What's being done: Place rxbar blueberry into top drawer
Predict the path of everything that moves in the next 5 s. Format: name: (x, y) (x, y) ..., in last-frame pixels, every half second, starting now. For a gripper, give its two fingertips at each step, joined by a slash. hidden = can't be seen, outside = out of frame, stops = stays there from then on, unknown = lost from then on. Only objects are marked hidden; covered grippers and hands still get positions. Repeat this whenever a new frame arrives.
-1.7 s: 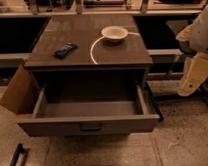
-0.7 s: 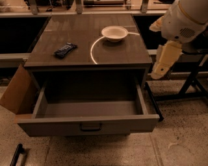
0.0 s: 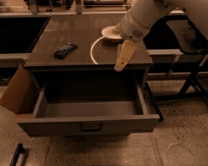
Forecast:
robot gripper: (118, 69)/(113, 30) (115, 68)/(110, 30) (106, 65)/(100, 29) (93, 60)/(88, 28) (84, 58)/(78, 28) (79, 57)/(73, 28) (76, 57)/(73, 27) (72, 56)/(73, 28) (69, 58)/(73, 32) (65, 59)/(73, 35) (61, 58)/(71, 36)

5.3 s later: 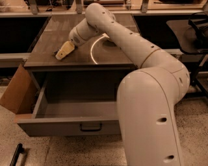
dark blue snack bar: (66, 50) (66, 50) (65, 50) (64, 49) (62, 45) (60, 41) (57, 39) (56, 40) (58, 47) (69, 61) (79, 77)
robot gripper: (58, 58)/(70, 37) (56, 59)/(69, 39) (56, 58)/(65, 43) (56, 56)/(61, 46) (56, 52)/(60, 41) (56, 48)/(59, 37) (54, 46)/(56, 33) (53, 47)/(55, 33) (56, 54)/(57, 39) (66, 68)/(67, 52) (75, 84)/(77, 66)

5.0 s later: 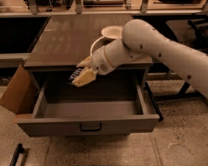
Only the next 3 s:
dark blue snack bar: (79, 77) (85, 87) (88, 91) (90, 90) (90, 94) (88, 99) (87, 105)
robot gripper: (75, 84)/(77, 66) (80, 95)/(84, 78) (84, 99)/(88, 82) (85, 97)/(90, 82) (84, 98)/(91, 82) (82, 101)/(91, 82) (79, 103)/(91, 81)

